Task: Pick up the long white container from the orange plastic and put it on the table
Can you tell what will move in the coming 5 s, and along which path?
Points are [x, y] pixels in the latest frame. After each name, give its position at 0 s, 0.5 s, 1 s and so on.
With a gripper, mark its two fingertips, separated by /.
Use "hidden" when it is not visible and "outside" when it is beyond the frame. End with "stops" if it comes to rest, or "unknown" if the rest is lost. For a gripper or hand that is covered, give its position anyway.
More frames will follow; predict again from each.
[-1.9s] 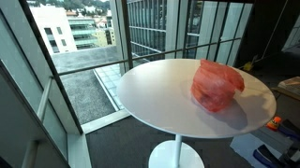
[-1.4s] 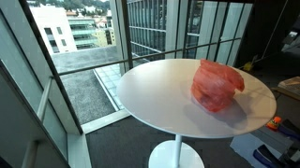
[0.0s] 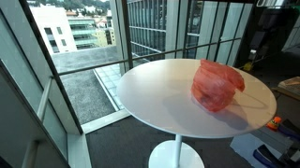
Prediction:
long white container: hidden hidden hidden hidden hidden hidden hidden hidden [222, 80] [226, 70] [233, 53]
black robot gripper: [252, 53]/[259, 56] [242, 61]/[248, 64] [231, 69]/[236, 72] [224, 72]/[229, 77] [220, 74]/[226, 80] [215, 77]/[222, 83] [214, 78]/[221, 83] [215, 76]/[221, 80] [218, 71]/[224, 74] [223, 59]/[231, 61] [230, 43]/[238, 44]

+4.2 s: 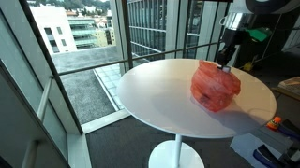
long white container: [222, 80] [229, 64] [236, 49] [245, 52] [246, 63] [247, 73] [247, 77] [246, 79] stops
black robot gripper: [219, 68]/[226, 70] [226, 52]/[234, 54] [233, 39]/[242, 40] [242, 41]/[251, 43] [243, 54]/[251, 55] [244, 64]/[252, 66] [244, 69]/[251, 71] [242, 71]/[252, 73] [241, 70]/[254, 72] [245, 66]/[259, 68] [258, 56]/[271, 59]

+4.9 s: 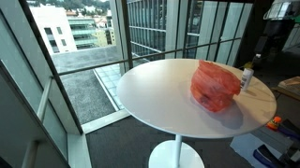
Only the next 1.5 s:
black robot gripper: [257, 57]/[270, 60] [261, 50]/[274, 52] [265, 42]/[278, 45] [268, 36]/[281, 39]

